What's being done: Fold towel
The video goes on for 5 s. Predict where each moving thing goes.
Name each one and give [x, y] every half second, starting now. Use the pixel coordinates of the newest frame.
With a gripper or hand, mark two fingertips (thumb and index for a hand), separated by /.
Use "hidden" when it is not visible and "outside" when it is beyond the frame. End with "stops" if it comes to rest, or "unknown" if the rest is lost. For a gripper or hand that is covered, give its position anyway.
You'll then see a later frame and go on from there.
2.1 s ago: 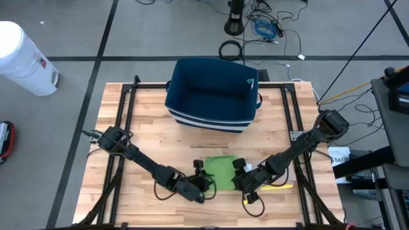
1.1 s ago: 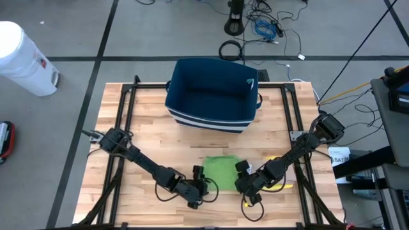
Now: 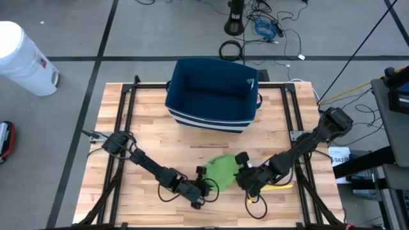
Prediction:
green towel: [222, 171] [235, 164] [250, 157] [258, 152] [265, 157] [263, 163] [260, 170] stops
robot's left gripper: [213, 187]/[213, 187] [224, 175]/[224, 175] [235, 162]/[235, 162] [246, 151]/[246, 151] [247, 160]/[247, 160] [246, 166]/[246, 166] [244, 176]/[243, 176] [244, 178]/[243, 178] [244, 176]/[244, 176] [243, 179]/[243, 179] [243, 179]/[243, 180]
robot's right gripper: [234, 176]/[234, 176] [249, 169]/[249, 169] [268, 159]/[268, 159] [277, 147]/[277, 147] [285, 153]/[285, 153] [288, 163]/[288, 163] [290, 169]/[289, 167] [280, 180]/[276, 173] [276, 185]/[272, 177] [271, 181]/[268, 172] [267, 176]/[264, 168]

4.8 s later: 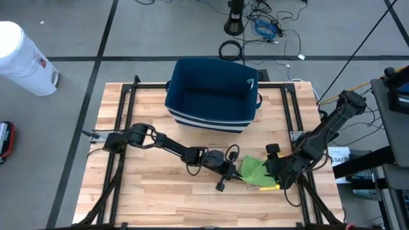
green towel: [259, 171] [259, 172] [256, 181] [247, 200] [231, 219] [227, 221] [226, 220] [227, 219] [234, 213] [238, 205] [239, 201]
brown towel with white tag: [268, 174] [268, 174] [267, 174] [261, 176] [252, 181] [236, 178] [227, 172] [220, 167] stops
yellow towel: [273, 173] [273, 173] [272, 173] [267, 175] [258, 180] [242, 176] [232, 170] [225, 165] stops
robot's left gripper: [243, 179]/[243, 180] [244, 177]/[244, 177] [239, 190]/[239, 191] [234, 204]/[233, 205] [221, 220]/[221, 221] [217, 227]/[217, 227] [217, 227]/[217, 227] [220, 223]/[220, 223] [225, 212]/[225, 212] [231, 203]/[230, 203] [234, 197]/[234, 197]
robot's right gripper: [266, 175]/[263, 166] [271, 178]/[268, 170] [283, 173]/[282, 165] [279, 178]/[278, 170] [264, 182]/[263, 174] [246, 176]/[245, 169] [230, 167]/[231, 159] [226, 169]/[226, 161] [255, 193]/[252, 184] [255, 212]/[252, 203] [251, 216]/[248, 208]

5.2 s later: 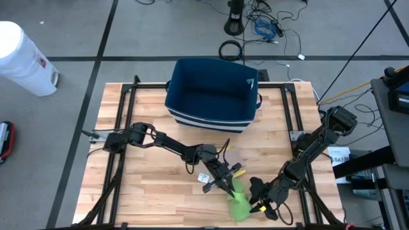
green towel: [239, 201] [241, 199] [251, 191] [259, 176] [245, 162] [237, 157] [234, 158] [232, 156] [229, 153] [226, 145] [221, 139]
blue fabric basket with white stripes: [213, 95] [213, 95] [213, 95] [213, 95] [213, 95] [213, 93] [213, 93] [213, 93] [213, 93] [212, 90] [209, 86]
robot's left gripper: [235, 196]/[234, 197] [235, 195]/[235, 196] [237, 188]/[236, 188] [249, 164]/[249, 165] [229, 148]/[229, 149] [223, 145]/[223, 145] [230, 156]/[230, 156] [229, 160]/[229, 160] [216, 148]/[216, 148] [214, 146]/[214, 147] [209, 144]/[209, 145]
robot's right gripper: [250, 213]/[248, 207] [254, 206]/[254, 205] [266, 191]/[266, 191] [270, 178]/[270, 178] [264, 163]/[264, 163] [255, 154]/[255, 154] [252, 155]/[252, 155] [250, 156]/[250, 156] [247, 152]/[247, 152] [242, 138]/[242, 138] [236, 127]/[236, 127]

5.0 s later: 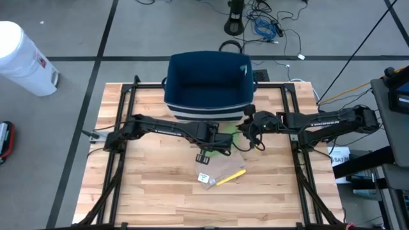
green towel: [221, 139] [225, 146] [225, 152] [225, 158] [225, 165] [223, 165] [221, 165] [220, 165] [220, 165] stops
robot's left gripper: [209, 144]/[209, 145] [210, 156]/[210, 156] [212, 170]/[212, 170] [215, 178]/[215, 179] [213, 181]/[212, 183] [213, 183]/[210, 189] [214, 182]/[211, 189] [219, 182]/[216, 189] [221, 181]/[219, 188] [223, 179]/[221, 186] [223, 177]/[220, 186]
robot's right gripper: [236, 127]/[236, 127] [239, 141]/[239, 141] [246, 159]/[246, 159] [248, 163]/[247, 163] [251, 165]/[249, 161] [244, 162]/[241, 156] [240, 171]/[235, 163] [239, 183]/[232, 174] [237, 181]/[231, 172] [237, 181]/[231, 172] [231, 174]/[228, 168]

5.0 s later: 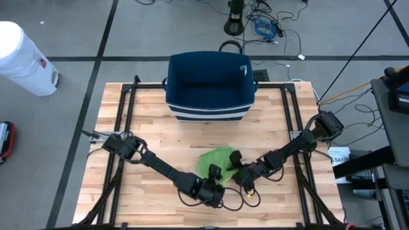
green towel: [217, 164] [220, 162] [221, 162] [220, 162] [220, 163] [222, 162] [222, 162] [224, 146] [232, 120] [239, 96] [238, 82]
brown towel with white tag: hidden hidden [218, 165] [217, 165] [217, 165] [217, 165] [217, 165] [219, 150] [224, 124] [230, 101] hidden
yellow towel: [222, 166] [223, 166] [223, 166] [223, 167] [222, 167] [224, 166] [224, 166] hidden hidden hidden [235, 81]
passer-by's left hand: outside outside outside outside [362, 59]/[363, 65] [291, 52]/[293, 57] [235, 49]/[238, 54] [141, 48]/[144, 54] [93, 62]/[98, 66] [55, 73]/[61, 77] outside
robot's left gripper: [223, 177]/[220, 186] [221, 169]/[219, 180] [220, 168]/[220, 171] [219, 169]/[219, 170] [219, 169]/[219, 171] [220, 172]/[220, 173] [221, 171]/[221, 172] [225, 153]/[225, 154] [230, 121]/[230, 122] [236, 102]/[236, 104] [237, 90]/[237, 92]
robot's right gripper: [231, 174]/[228, 168] [229, 171]/[229, 170] [232, 172]/[231, 172] [235, 178]/[232, 168] [233, 182]/[230, 173] [231, 172]/[231, 168] [231, 170]/[231, 169] [235, 152]/[235, 151] [243, 124]/[243, 123] [242, 105]/[242, 104] [236, 93]/[236, 92]

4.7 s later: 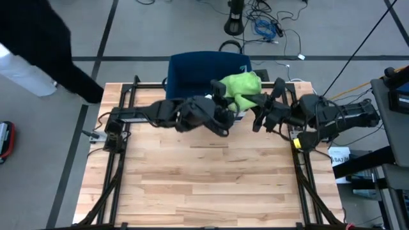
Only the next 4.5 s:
green towel: [240, 90] [236, 76] [224, 72] [221, 74] [218, 76] [213, 85] [207, 91] stops
brown towel with white tag: [232, 95] hidden [216, 79] [212, 79] [208, 80] [204, 87] [199, 93] stops
yellow towel: hidden [235, 81] [223, 77] [220, 79] [218, 81] [213, 89] [205, 96] stops
white plastic bucket: [26, 59] [26, 59] [26, 59] [28, 54] [31, 50] [62, 32] [114, 8] [187, 14] [261, 19] [320, 19]
passer-by's left hand: outside outside outside outside [6, 32]/[2, 29] [21, 23]/[17, 20] outside outside outside outside
passer-by's right hand: outside outside outside outside [24, 61]/[22, 66] [71, 67]/[68, 72] [108, 58]/[105, 63] [155, 44]/[151, 49] [198, 44]/[194, 49] [266, 42]/[263, 49]
robot's left gripper: [237, 98]/[237, 100] [235, 85]/[235, 86] [219, 79]/[219, 80] [212, 79]/[212, 80] [210, 77]/[210, 79] [208, 81]/[207, 87] [209, 79]/[207, 88] [212, 71]/[210, 81] [207, 65]/[207, 77] [182, 88]/[181, 101]
robot's right gripper: [240, 100]/[240, 99] [233, 87]/[233, 86] [221, 80]/[221, 79] [217, 79]/[217, 79] [218, 78]/[218, 77] [219, 83]/[219, 75] [219, 83]/[219, 75] [220, 76]/[221, 68] [241, 72]/[243, 61] [274, 95]/[274, 83]

